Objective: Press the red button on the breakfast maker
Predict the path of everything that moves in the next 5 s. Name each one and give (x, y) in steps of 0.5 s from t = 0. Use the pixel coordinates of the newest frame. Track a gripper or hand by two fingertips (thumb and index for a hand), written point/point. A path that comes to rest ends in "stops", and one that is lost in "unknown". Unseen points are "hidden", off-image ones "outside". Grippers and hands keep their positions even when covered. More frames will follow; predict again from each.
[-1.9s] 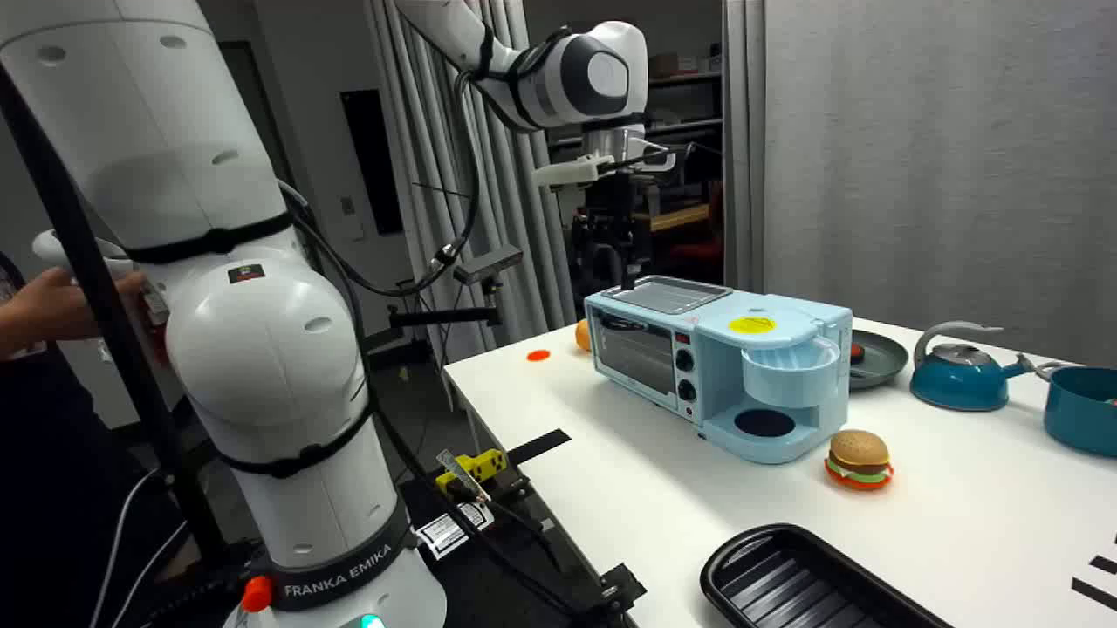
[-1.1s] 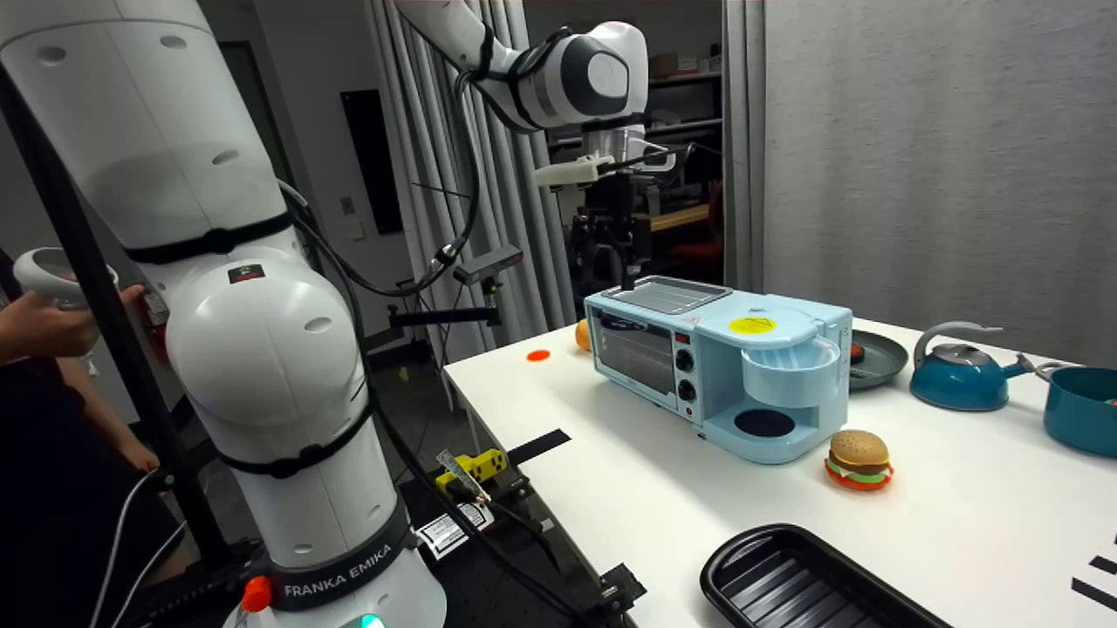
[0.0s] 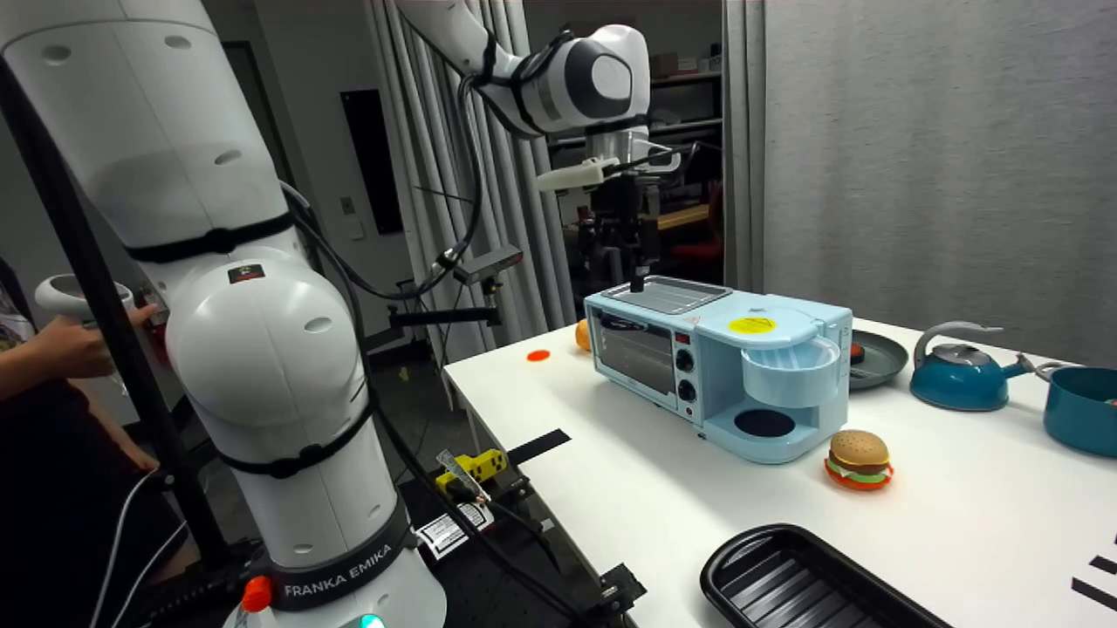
hand on the left: (73, 316)/(155, 309) (79, 313)/(137, 324) (56, 329)/(100, 344) (35, 337)/(82, 347) (40, 341)/(88, 350) (74, 350)/(115, 358) (94, 357)/(139, 362) (108, 363)/(157, 366) (110, 365)/(162, 368) (117, 360)/(167, 367) (136, 350)/(177, 365)
gripper: (638, 290)/(599, 284) (649, 304)/(611, 299) (648, 326)/(610, 318) (645, 346)/(621, 341) (652, 342)/(650, 341) (664, 334)/(664, 334) (664, 343)/(663, 343) (669, 344)/(668, 344) (674, 347)/(674, 347) stops

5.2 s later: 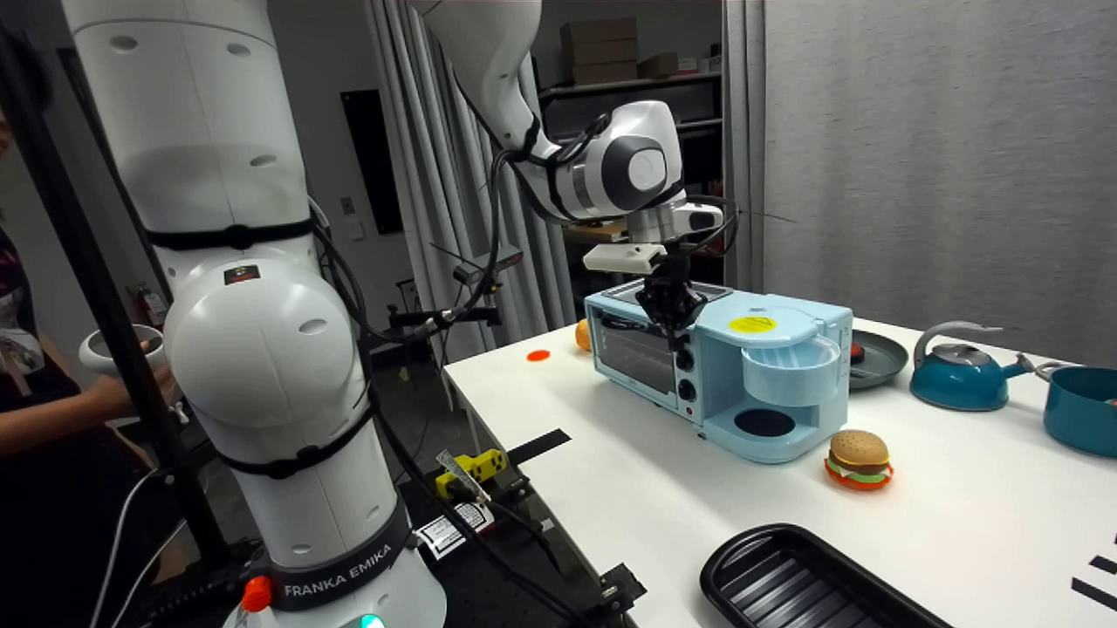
hand on the left: (143, 345)/(182, 365) (145, 341)/(184, 361) (145, 333)/(186, 355) (149, 327)/(189, 350) (157, 322)/(193, 345) (152, 299)/(188, 322) (116, 280)/(150, 297) (67, 266)/(98, 275) (42, 248)/(66, 268) (39, 226)/(53, 273) outside
hand on the right: outside outside outside outside (154, 452)/(164, 473) (154, 448)/(164, 470) (154, 445)/(165, 468) (155, 442)/(167, 465) (166, 437)/(177, 458) (185, 429)/(195, 446) (189, 428)/(200, 444)
gripper: (678, 347)/(677, 347) (679, 346)/(678, 346) (681, 345)/(681, 345) (685, 343)/(685, 343) (693, 335)/(692, 335) (693, 327)/(693, 327) (671, 319)/(671, 319) (652, 293)/(652, 293) (657, 267)/(654, 268) (661, 248)/(637, 256) (660, 234)/(628, 248)

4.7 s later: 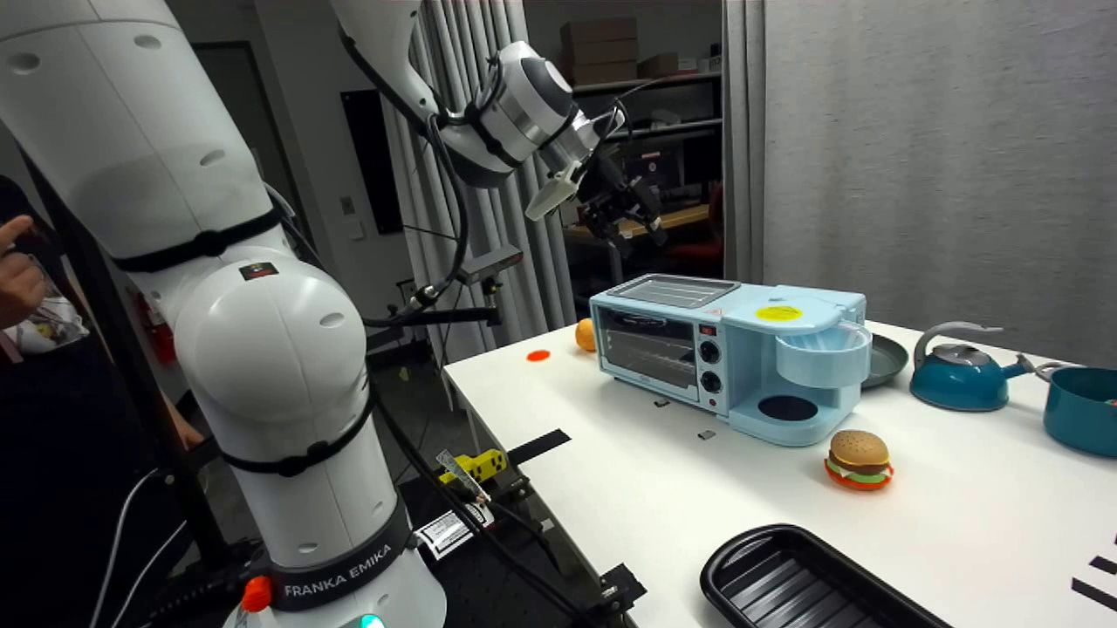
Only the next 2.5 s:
hand on the left: (30, 220)/(44, 274) outside (42, 372)/(59, 391) (65, 398)/(83, 402) (70, 383)/(90, 392) (70, 363)/(92, 380)
hand on the right: (190, 427)/(201, 443) (187, 430)/(197, 447) (159, 447)/(168, 473) (138, 486)/(156, 503) outside outside

